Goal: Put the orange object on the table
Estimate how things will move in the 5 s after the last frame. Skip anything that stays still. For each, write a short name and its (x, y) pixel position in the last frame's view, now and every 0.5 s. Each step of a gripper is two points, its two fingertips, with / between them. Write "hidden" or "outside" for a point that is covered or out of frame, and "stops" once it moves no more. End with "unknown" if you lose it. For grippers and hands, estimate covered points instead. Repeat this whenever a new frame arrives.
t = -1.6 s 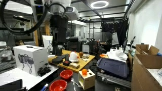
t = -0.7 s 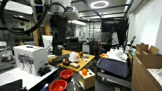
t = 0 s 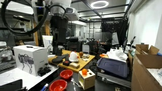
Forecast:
gripper: (59, 56)/(55, 55) (59, 54)/(55, 51) (60, 51)/(56, 47) (64, 51)/(61, 47) (72, 54)/(69, 50) (80, 58)/(76, 55) (86, 60)/(82, 57) (90, 62)/(85, 59) (91, 67)/(86, 64) (90, 70)/(85, 67) (87, 71)/(82, 68)

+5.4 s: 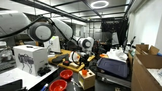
orange ball-shaped fruit: (85, 72) (85, 72) (85, 72) (85, 71) (86, 71) (87, 72) (88, 72) (88, 69) (84, 68) (79, 70) (71, 76)
gripper: (85, 70)/(80, 66) (84, 72)/(79, 68) (84, 71)/(79, 68) (85, 71)/(81, 67) (87, 71)/(82, 68) (88, 74)/(83, 70) (88, 75)/(86, 73) (89, 72)/(87, 71) (84, 69)/(83, 67) (80, 71)/(79, 70) (72, 78)/(71, 77)

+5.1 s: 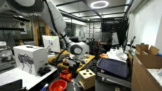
orange ball-shaped fruit: (70, 77) (57, 81) (53, 81) (55, 79) (55, 74) (51, 68) (49, 66) (51, 66) (55, 67) (57, 70) (59, 74)
gripper: (70, 80)/(69, 78) (57, 85)/(56, 82) (53, 84)/(53, 82) (55, 81)/(55, 79) (55, 76)/(55, 74) (51, 70)/(51, 68) (49, 67)/(48, 65) (50, 67)/(49, 66) (55, 68)/(54, 67) (59, 73)/(58, 72) (60, 76)/(59, 75)

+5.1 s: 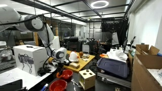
orange ball-shaped fruit: (59, 75) (56, 77) (53, 77) (53, 77) (54, 77) (54, 77) (54, 79) (53, 81) stops
gripper: (59, 76)/(59, 75) (56, 78)/(55, 77) (53, 78)/(52, 77) (53, 78)/(53, 77) (54, 79)/(53, 78) (54, 79)/(53, 78) (54, 79)/(53, 77) (55, 79)/(53, 76) (54, 78)/(53, 74) (62, 75)/(59, 71) (68, 71)/(63, 67)

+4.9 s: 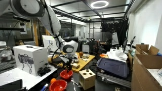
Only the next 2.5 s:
gripper: (67, 72)/(63, 68) (68, 69)/(62, 64) (73, 68)/(68, 62) (74, 64)/(70, 58) (68, 63)/(65, 57) (67, 63)/(65, 57)

